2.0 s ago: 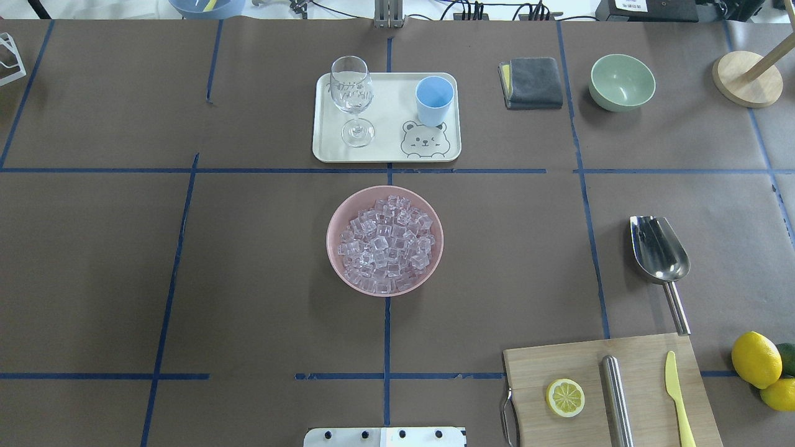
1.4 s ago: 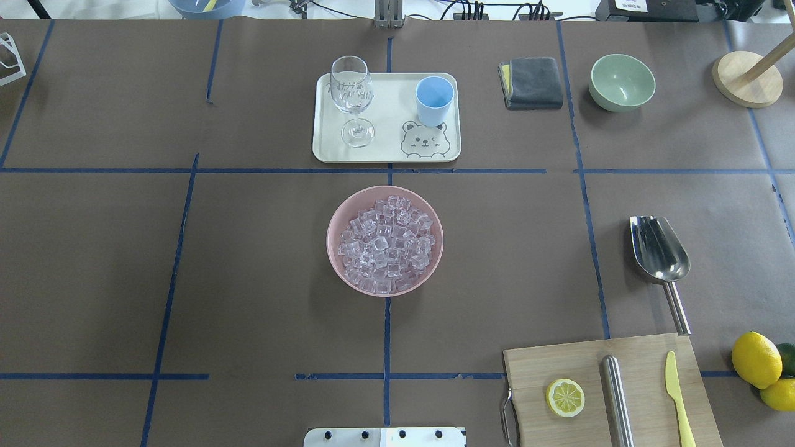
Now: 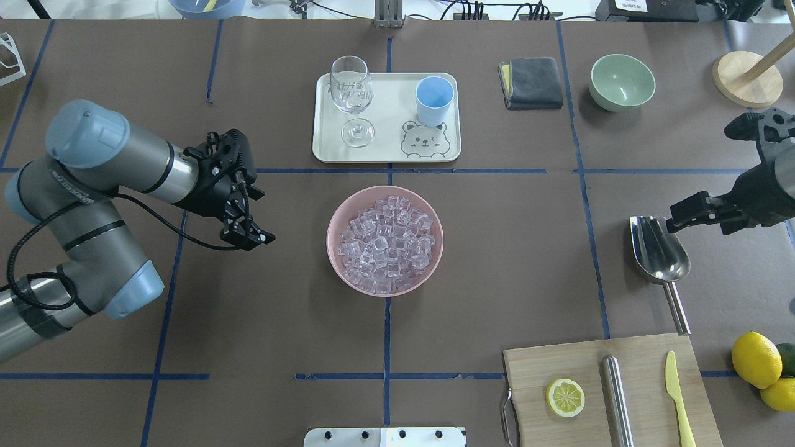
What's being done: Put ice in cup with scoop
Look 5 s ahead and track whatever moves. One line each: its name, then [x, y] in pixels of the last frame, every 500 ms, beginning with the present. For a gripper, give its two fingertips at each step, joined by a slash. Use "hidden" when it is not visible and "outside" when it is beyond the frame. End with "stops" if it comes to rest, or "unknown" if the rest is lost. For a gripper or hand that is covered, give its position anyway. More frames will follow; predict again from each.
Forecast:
metal scoop: [661, 262] [661, 262] [661, 262] [661, 262] [664, 261] [661, 256] [634, 241] [574, 225] [496, 219] [467, 233] [456, 241]
robot's left gripper: [260, 198]/[269, 237] [286, 203]/[294, 242] [288, 203]/[297, 243] [289, 203]/[297, 243] [289, 203]/[297, 243] [290, 208]/[298, 248] [309, 232]/[312, 273] [317, 227]/[317, 270] [324, 223]/[324, 266] stops
robot's right gripper: [668, 229]/[718, 230] [644, 269]/[694, 277] [654, 290]/[701, 296] [648, 305]/[697, 310] [653, 310]/[687, 313] [657, 302]/[668, 303] [643, 291]/[654, 290] [589, 279]/[601, 276] [517, 269]/[530, 264] [503, 274]/[513, 265] [502, 275]/[511, 263]

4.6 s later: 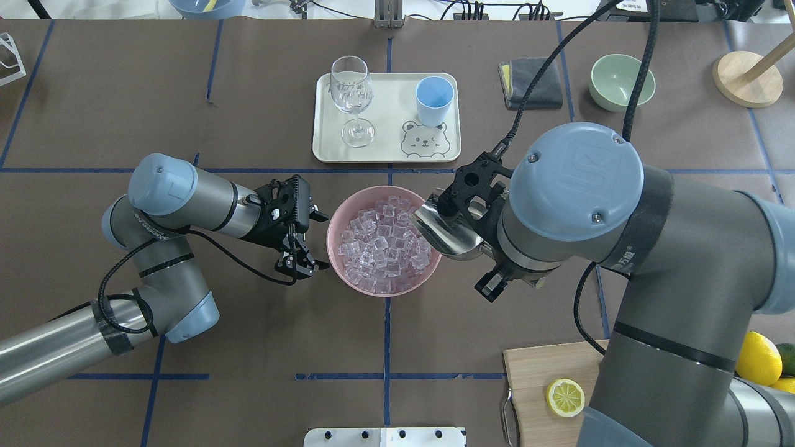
metal scoop: [461, 237] [454, 244] [447, 253] [440, 255] [435, 251] [431, 250] [433, 251] [438, 252] [440, 253] [436, 255] [433, 253]
robot's right gripper: [503, 274]/[513, 264] [501, 275]/[509, 263] [501, 273]/[508, 260] [494, 264]/[499, 250] [489, 257]/[494, 243] [487, 259]/[492, 246] [483, 260]/[488, 248] [499, 266]/[503, 254] [492, 271]/[496, 260] [488, 275]/[492, 264] [484, 278]/[488, 267]

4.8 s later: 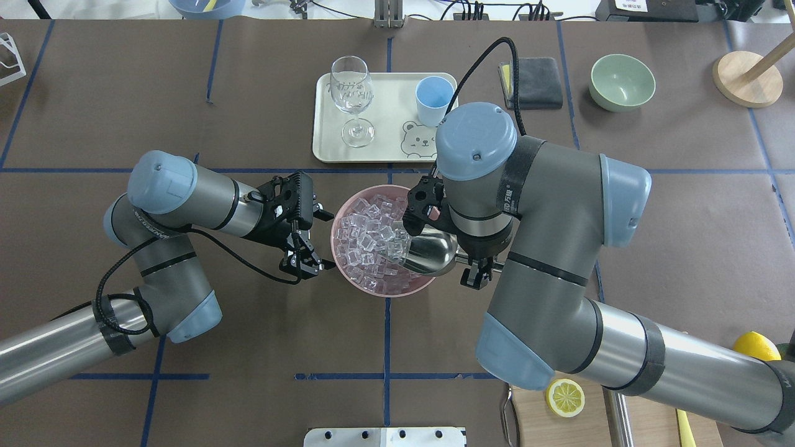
metal scoop: [434, 253] [431, 252] [425, 245] [426, 229] [428, 212] [430, 196] [443, 154] [458, 109] hidden hidden hidden
small clump of clear ice cubes: [395, 248] [393, 246] [388, 237] [391, 216] [394, 196] [397, 175] [416, 137] [436, 97] hidden hidden hidden
robot's left gripper: [330, 221]/[331, 265] [330, 221]/[331, 265] [329, 221]/[330, 265] [329, 220]/[330, 264] [330, 218]/[330, 262] [327, 213]/[328, 258] [321, 205]/[323, 249] stops
robot's right gripper: [485, 277]/[489, 266] [483, 277]/[487, 267] [473, 272]/[478, 261] [461, 266]/[466, 256] [466, 268]/[471, 258] [471, 247]/[478, 238] [498, 200]/[507, 193] [493, 157]/[503, 152] [501, 142]/[510, 136] [512, 141]/[521, 134] [523, 136]/[532, 128]

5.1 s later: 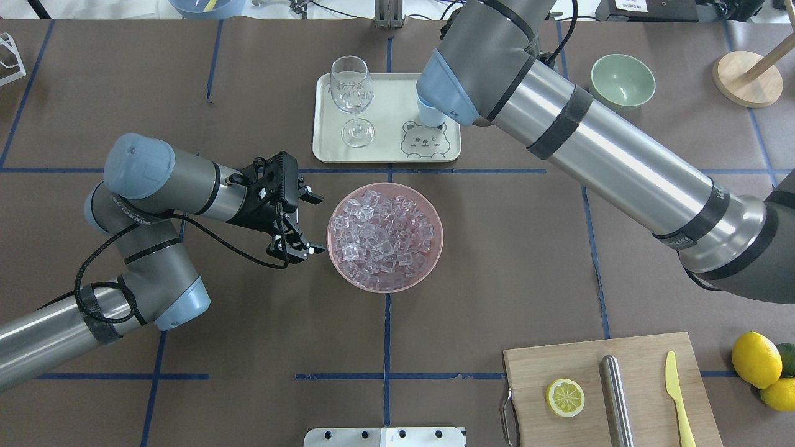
metal scoop: hidden [479, 98] [526, 93] [578, 131] [629, 168] [667, 201] [654, 217] [647, 222] stops
robot's left gripper: [320, 204]/[321, 248] [319, 204]/[321, 248] [310, 195]/[312, 240] [282, 192]/[285, 236] [236, 181]/[241, 224] [152, 159]/[164, 200] [85, 151]/[103, 193] [66, 150]/[86, 192] [68, 148]/[88, 190] [57, 149]/[78, 192] [6, 149]/[34, 189]
robot's right gripper: [523, 134]/[532, 127] [523, 128]/[532, 121] [559, 143]/[569, 137] [637, 198]/[650, 195] [677, 232]/[690, 230] [671, 258]/[683, 257] [658, 270]/[670, 269] [649, 277]/[661, 276] [649, 279]/[660, 278] [641, 278]/[667, 276] [635, 256]/[684, 254]

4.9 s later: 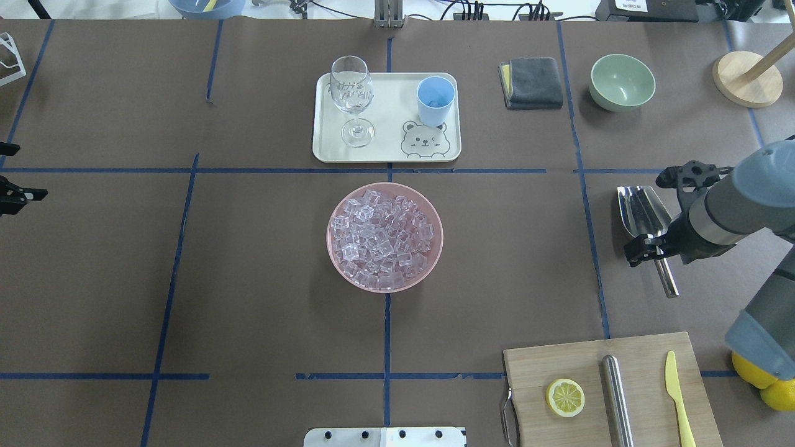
robot's left gripper: [19, 152]/[44, 193] outside outside outside outside outside outside outside outside stops
robot's right gripper: [633, 263]/[679, 261] [678, 218]/[728, 218] [743, 185]/[794, 181] [764, 172]/outside [766, 169]/outside [793, 178]/outside outside outside outside outside outside

